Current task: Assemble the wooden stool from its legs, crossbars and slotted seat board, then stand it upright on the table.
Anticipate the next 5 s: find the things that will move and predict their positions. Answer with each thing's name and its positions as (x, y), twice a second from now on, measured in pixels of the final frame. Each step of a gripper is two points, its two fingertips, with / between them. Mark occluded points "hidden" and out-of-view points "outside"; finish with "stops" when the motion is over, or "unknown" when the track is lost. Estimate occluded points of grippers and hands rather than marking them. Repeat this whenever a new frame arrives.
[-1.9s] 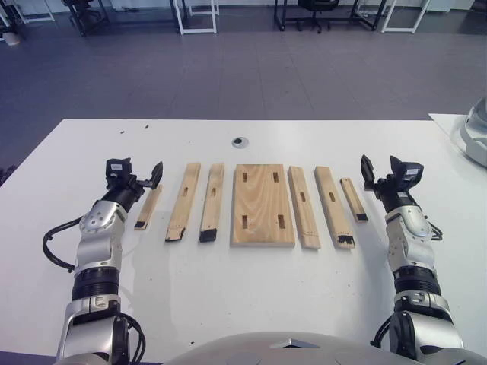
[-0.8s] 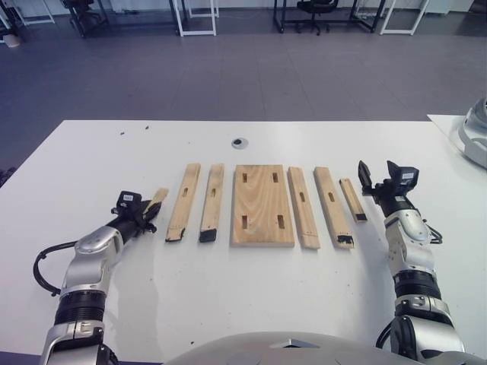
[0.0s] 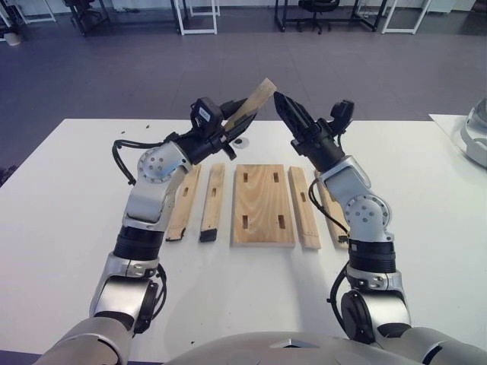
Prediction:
short wooden crossbar: (248, 107) (261, 117) (281, 136) (306, 160) (326, 181) (319, 180) (317, 181) (321, 178) (319, 179) (299, 153) (290, 146)
slotted wooden leg: (304, 206) (304, 206) (304, 206) (304, 206) (304, 206) (308, 206) (312, 205) (314, 203) (312, 202) (289, 168) (277, 158)
slotted wooden leg: (334, 207) (334, 207) (334, 207) (334, 207) (334, 207) (334, 207) (334, 207) (336, 207) (343, 207) stops
left gripper: (248, 98)/(256, 113) (262, 107)/(271, 121) (252, 112)/(265, 127) (228, 116)/(246, 132) (208, 119)/(231, 135) (209, 121)/(232, 138) (210, 126)/(233, 142) (211, 127)/(233, 143) (211, 128)/(233, 144) (230, 129)/(242, 128) (232, 121)/(242, 114)
right gripper: (275, 92)/(284, 96) (274, 94)/(281, 98) (289, 111)/(296, 115) (315, 138)/(322, 141) (335, 162)/(342, 163) (321, 160)/(329, 160) (310, 169)/(321, 167) (299, 193)/(323, 187) (302, 203)/(322, 197) (285, 178)/(300, 166) (272, 171)/(288, 157)

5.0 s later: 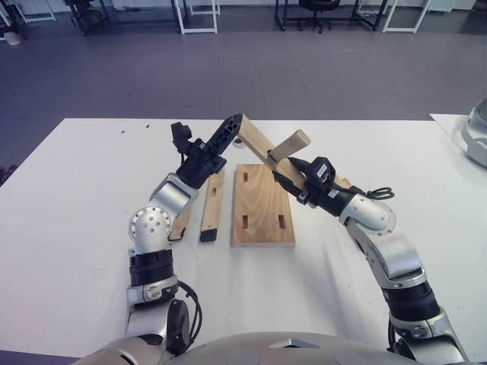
short wooden crossbar: (290, 146) (282, 146) (279, 148) (241, 166) (226, 174) (243, 183) (252, 195) (246, 191) (246, 191) (250, 195) (255, 199)
slotted wooden leg: (277, 158) (259, 154) (256, 154) (216, 177) (197, 184) (207, 179) (216, 181) (209, 182) (209, 182) (214, 182) (219, 181)
left gripper: (232, 121)/(242, 114) (231, 124)/(238, 118) (240, 129)/(247, 123) (197, 153)/(205, 149) (179, 158)/(187, 154) (196, 151)/(208, 148) (209, 155)/(221, 153) (198, 155)/(211, 153) (199, 155)/(211, 153) (206, 156)/(219, 155) (214, 150)/(234, 151)
right gripper: (272, 171)/(288, 157) (262, 171)/(279, 157) (259, 172)/(278, 157) (281, 211)/(297, 193) (281, 232)/(295, 211) (274, 237)/(286, 214) (274, 234)/(287, 211) (277, 232)/(289, 210) (277, 231)/(290, 209) (277, 232)/(290, 211) (280, 230)/(294, 210)

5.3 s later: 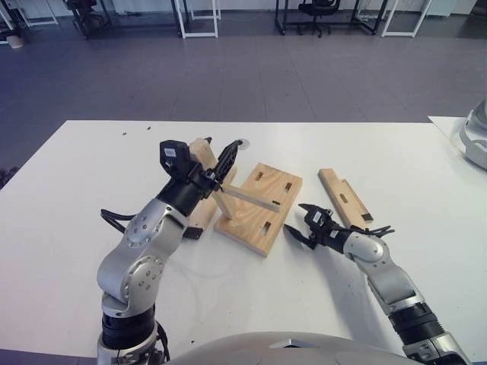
short wooden crossbar: (251, 198) (254, 198) (282, 204) (282, 204) (282, 204) (282, 204) (282, 204) (282, 204) (282, 204) (287, 203) (297, 201)
slotted wooden leg: (215, 181) (218, 185) (240, 196) (240, 196) (240, 196) (240, 196) (240, 196) (240, 196) (240, 196) (245, 196) (259, 196)
slotted wooden leg: (212, 202) (212, 202) (212, 202) (212, 202) (213, 201) (229, 166) (255, 108) (274, 107) (301, 148) (342, 208) (347, 198)
slotted wooden seat board: (260, 208) (261, 209) (274, 208) (274, 208) (274, 208) (274, 208) (274, 208) (274, 208) (273, 208) (275, 207) (281, 205)
left gripper: (211, 138)/(241, 141) (208, 122)/(236, 113) (213, 111)/(231, 105) (192, 183)/(217, 191) (194, 202)/(214, 213) (208, 174)/(224, 186) (228, 124)/(243, 139) (245, 117)/(257, 136) (233, 145)/(248, 167) (221, 188)/(242, 213) (234, 188)/(256, 214)
right gripper: (285, 224)/(298, 205) (288, 221)/(303, 202) (311, 195)/(330, 179) (322, 169)/(346, 157) (318, 168)/(342, 155) (311, 131)/(329, 128) (305, 66)/(312, 80) (301, 46)/(306, 61) (330, 104)/(336, 111) (367, 177)/(375, 183) (354, 178)/(365, 182)

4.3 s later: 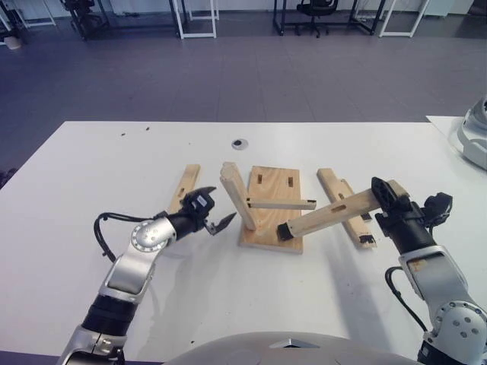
short wooden crossbar: (282, 204) (293, 201) (303, 199) (307, 193) (301, 181) (290, 182) (291, 182) (265, 196) (253, 200) (247, 199) (245, 199)
slotted wooden leg: (240, 196) (253, 196) (267, 196) (272, 191) (268, 177) (253, 175) (254, 176) (240, 173) stops
slotted wooden leg: (340, 211) (345, 202) (349, 193) (348, 183) (340, 174) (330, 177) (331, 177) (294, 209) (269, 225) (254, 231) (249, 232)
slotted wooden seat board: (272, 208) (279, 206) (285, 203) (287, 198) (288, 189) (281, 190) (281, 190) (282, 211) (286, 224) (289, 231) (288, 232)
left gripper: (216, 188)/(236, 213) (229, 188)/(250, 213) (241, 188)/(264, 214) (247, 184)/(271, 209) (239, 162)/(264, 186) (217, 116)/(245, 145) (254, 104)/(281, 126) (189, 161)/(205, 192) (207, 204)/(218, 240) (233, 221)/(241, 258) (226, 212)/(235, 247)
right gripper: (373, 177)/(379, 184) (359, 177)/(369, 183) (345, 178)/(358, 181) (331, 175)/(346, 177) (326, 161)/(343, 160) (327, 129)/(343, 122) (324, 106)/(339, 100) (272, 174)/(282, 162) (296, 201)/(303, 186) (326, 210)/(330, 195) (331, 217)/(332, 201)

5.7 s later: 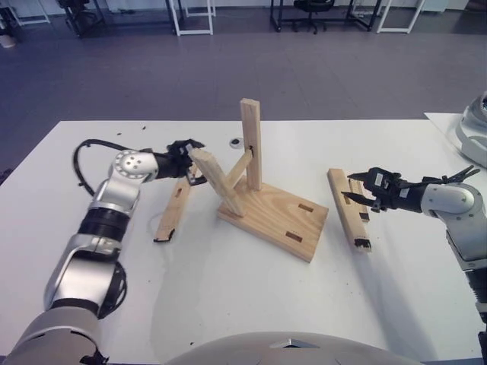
short wooden crossbar: (239, 169) (252, 162) (264, 155) (272, 151) stops
short wooden crossbar: (360, 201) (361, 201) (361, 201) (356, 194) (342, 177) (328, 159) (304, 147) (280, 142) (231, 148) (161, 162) (163, 168)
slotted wooden leg: (253, 146) (249, 147) (244, 147) stops
slotted wooden leg: (218, 183) (250, 169) (283, 155) (302, 146) stops
left gripper: (204, 145)/(212, 176) (209, 152)/(222, 181) (213, 159)/(231, 185) (221, 159)/(242, 180) (234, 146)/(255, 163) (247, 134)/(268, 145) (258, 120)/(275, 122) (263, 112)/(273, 107) (217, 127)/(224, 123) (147, 145)/(154, 142) (152, 151)/(160, 148)
right gripper: (341, 192)/(348, 176) (350, 192)/(360, 182) (358, 192)/(372, 187) (358, 188)/(372, 185) (343, 177)/(356, 172) (328, 167)/(339, 158) (303, 158)/(313, 147) (278, 154)/(288, 139) (288, 161)/(300, 147) (306, 176)/(321, 165) (310, 182)/(325, 171)

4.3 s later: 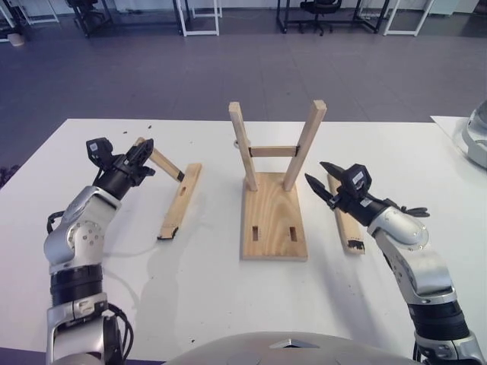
short wooden crossbar: (160, 160) (162, 165) (165, 171) (167, 176) (166, 175) (166, 175) (166, 175) (157, 162) (161, 115) (207, 42) (237, 83)
slotted wooden leg: (180, 201) (177, 201) (175, 201) (173, 201) (173, 201) (174, 201) (174, 201) (168, 187) (187, 140) (254, 71) (271, 110)
left gripper: (145, 142)/(152, 139) (150, 148)/(158, 146) (155, 155)/(163, 152) (159, 163)/(169, 162) (159, 182)/(176, 186) (158, 200)/(183, 210) (161, 202)/(180, 210) (154, 194)/(171, 200) (161, 157)/(180, 167) (209, 100)/(232, 119) (230, 128)/(248, 149)
right gripper: (305, 173)/(320, 162) (308, 179)/(323, 169) (312, 185)/(327, 176) (314, 191)/(329, 182) (313, 193)/(327, 184) (311, 196)/(326, 187) (311, 196)/(326, 187) (312, 192)/(327, 183) (303, 140)/(317, 138) (275, 24)/(286, 40) (294, 54)/(302, 65)

